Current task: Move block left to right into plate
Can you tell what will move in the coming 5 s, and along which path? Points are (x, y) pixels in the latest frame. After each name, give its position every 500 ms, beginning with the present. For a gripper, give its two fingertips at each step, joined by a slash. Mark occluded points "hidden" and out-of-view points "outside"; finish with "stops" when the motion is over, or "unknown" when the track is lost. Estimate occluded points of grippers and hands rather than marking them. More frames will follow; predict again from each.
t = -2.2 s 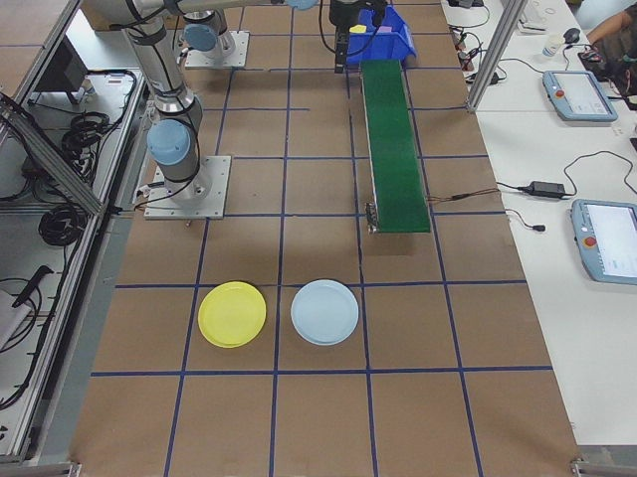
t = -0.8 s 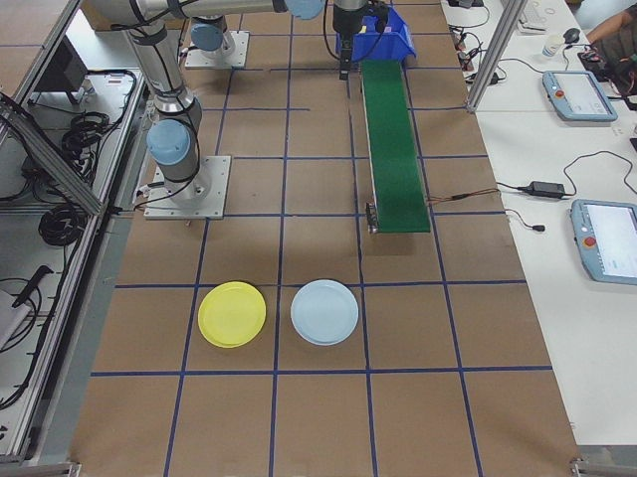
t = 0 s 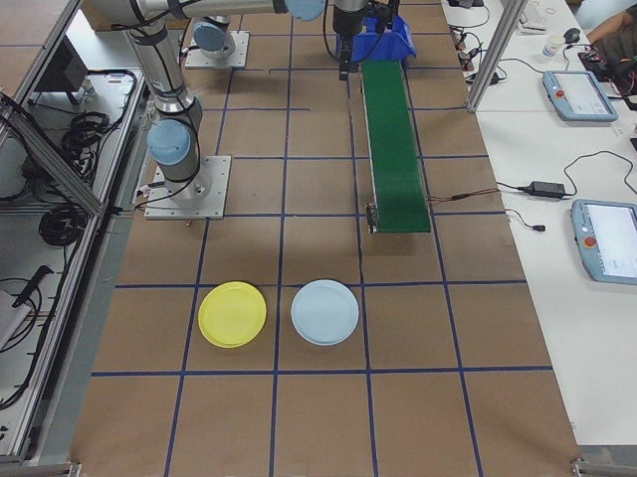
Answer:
purple cube: hidden hidden hidden hidden hidden (388, 69) (389, 73) (390, 78) (391, 84) (392, 90) (393, 96)

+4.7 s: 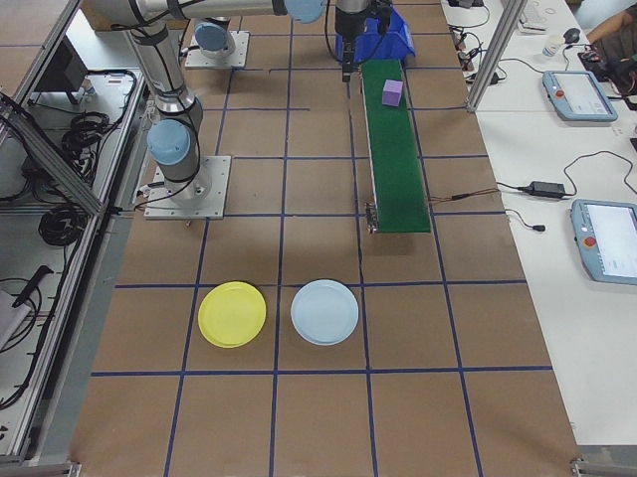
purple cube: (392, 92) (393, 98) (394, 104) (395, 111) (397, 118) (397, 125) (398, 131) (400, 138) (400, 144) (401, 150) (402, 157)
yellow cube: hidden hidden hidden hidden (381, 58) (383, 68) (384, 76) hidden hidden hidden hidden
left gripper: (346, 81)/(346, 72) (346, 81)/(346, 72) (346, 82)/(346, 72) (346, 83)/(346, 73) (352, 90)/(352, 79) (365, 104)/(365, 93) (380, 122)/(380, 109) (402, 151)/(401, 138) (412, 167)/(410, 153) (410, 172)/(408, 157) (410, 177)/(408, 162)

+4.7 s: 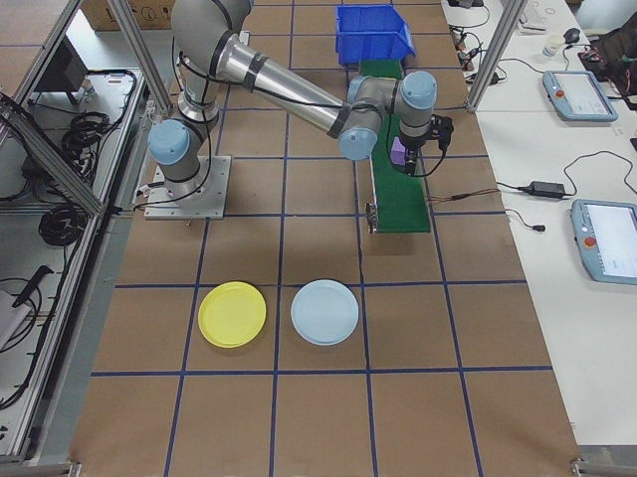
purple cube: (401, 152) (402, 161) (404, 169) (395, 195) (383, 224) (370, 251) (352, 272) (335, 293) (322, 308) stops
yellow cube: hidden hidden (389, 105) (390, 111) (391, 118) (391, 126) (392, 133) (393, 140) (394, 145) hidden hidden
left gripper: (410, 174)/(408, 159) (410, 178)/(408, 163) (409, 183)/(407, 167) (399, 208)/(398, 192) (387, 238)/(386, 222) (375, 264)/(375, 248) (364, 280)/(363, 264) (352, 296)/(352, 280) (355, 289)/(355, 273) (389, 231)/(388, 215) (393, 214)/(393, 197)

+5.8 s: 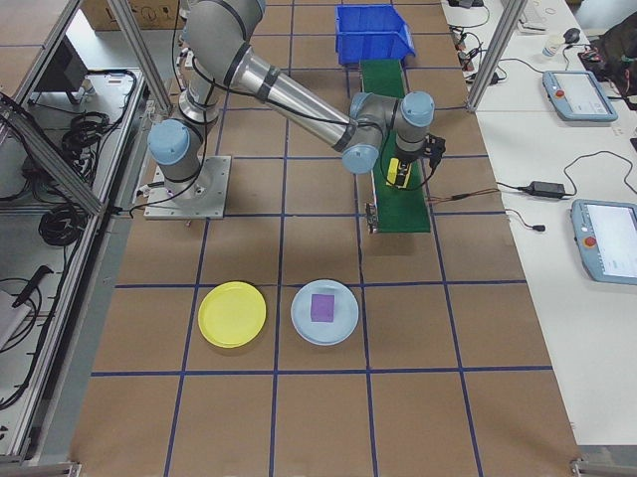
yellow cube: (398, 173) (396, 186) (377, 207) (329, 243) (281, 279) (244, 306) (235, 313) stops
left gripper: (400, 186)/(401, 169) (398, 198)/(399, 181) (378, 218)/(380, 201) (327, 254)/(331, 237) (275, 290)/(282, 273) (236, 316)/(245, 300) (231, 315)/(243, 299) (260, 284)/(269, 268) (288, 253)/(296, 237) (314, 216)/(320, 202) (330, 154)/(334, 142)

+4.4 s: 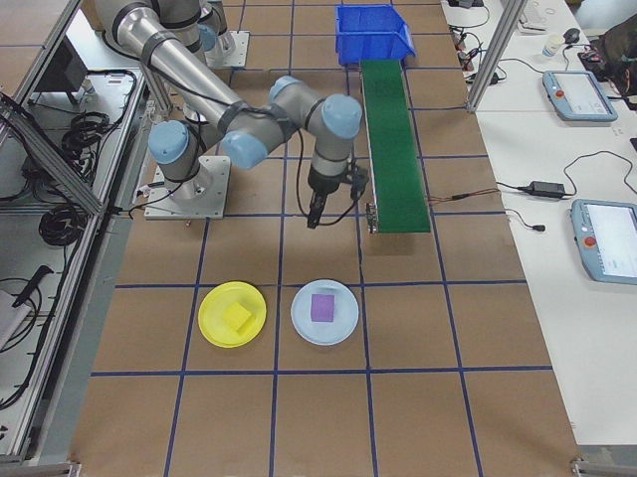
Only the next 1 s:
left gripper: (312, 228)/(317, 213) (327, 166)/(331, 153) (343, 104)/(345, 93)

